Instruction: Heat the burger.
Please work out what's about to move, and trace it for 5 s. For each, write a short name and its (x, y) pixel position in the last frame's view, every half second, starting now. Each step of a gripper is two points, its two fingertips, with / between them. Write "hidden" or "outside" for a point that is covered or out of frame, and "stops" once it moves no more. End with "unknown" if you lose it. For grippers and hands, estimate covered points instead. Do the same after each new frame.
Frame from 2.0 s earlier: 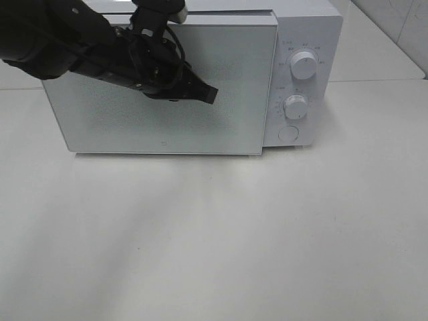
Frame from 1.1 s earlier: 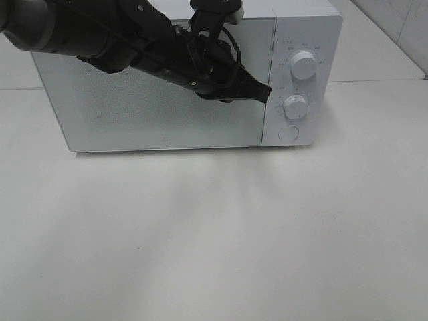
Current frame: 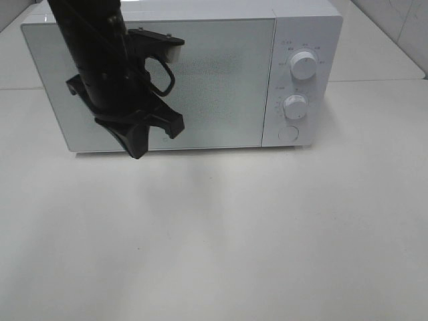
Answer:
left gripper: (177, 131)/(138, 155) (90, 54)/(58, 98) outside outside outside outside outside outside outside outside outside

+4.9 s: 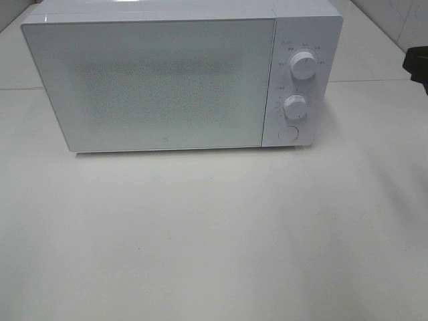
right gripper: (405, 66)/(410, 54) (353, 87)/(359, 71) (302, 108)/(308, 89) (278, 120)/(291, 100) (280, 117)/(296, 105) (282, 114)/(301, 111) (282, 116)/(302, 113) (280, 112)/(304, 109) (278, 113)/(304, 110) stops

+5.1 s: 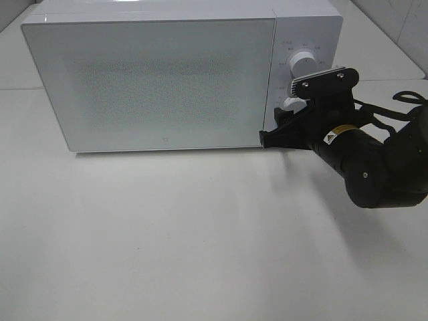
right gripper: (277, 114)/(304, 110) (282, 110)/(306, 108) (282, 109)/(306, 108) (288, 102)/(299, 114) (291, 95)/(293, 120) (290, 88)/(292, 123) (278, 83)/(292, 116) (265, 115)/(284, 116) (282, 141)/(301, 141) (332, 130)/(348, 155) (392, 102)/(403, 151)

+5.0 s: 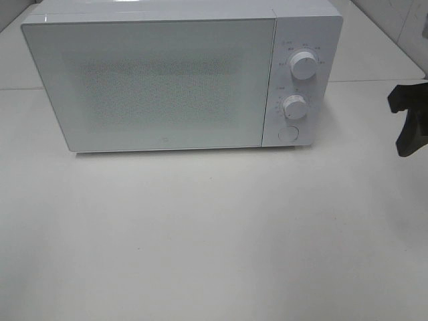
right gripper: (392, 102)/(403, 151) outside outside outside outside outside outside outside outside (380, 86)/(402, 102) (332, 118)/(351, 116)

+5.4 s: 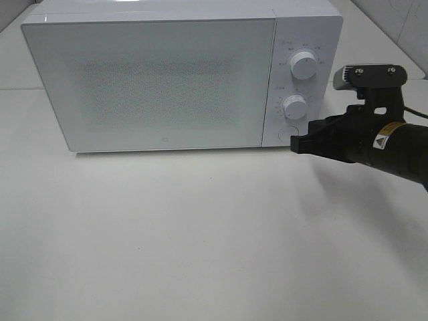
white microwave door: (158, 86) (158, 86) (158, 86) (158, 86) (158, 86) (157, 88) (137, 113) (107, 147) (87, 156) (72, 164) (72, 164)
right gripper: (293, 144)/(311, 128) (289, 138)/(309, 141) (291, 122)/(306, 141) (294, 120)/(298, 134) (285, 135)/(287, 139) (281, 133)/(283, 137) (281, 133)/(283, 137) (279, 135)/(281, 137) (269, 143)/(272, 137) (267, 151)/(271, 139) (292, 160)/(300, 152)

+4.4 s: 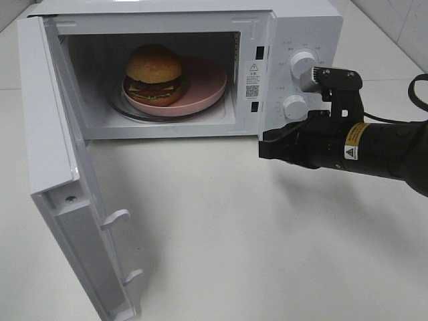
right gripper: (261, 149)/(265, 136) (287, 158)/(294, 150) (299, 162)/(309, 159) (254, 147)/(266, 154) (216, 134)/(229, 150) (190, 126)/(203, 147) (165, 118)/(177, 145) (163, 118)/(174, 144) (164, 125)/(174, 146) (166, 117)/(174, 136) (167, 109)/(173, 126)

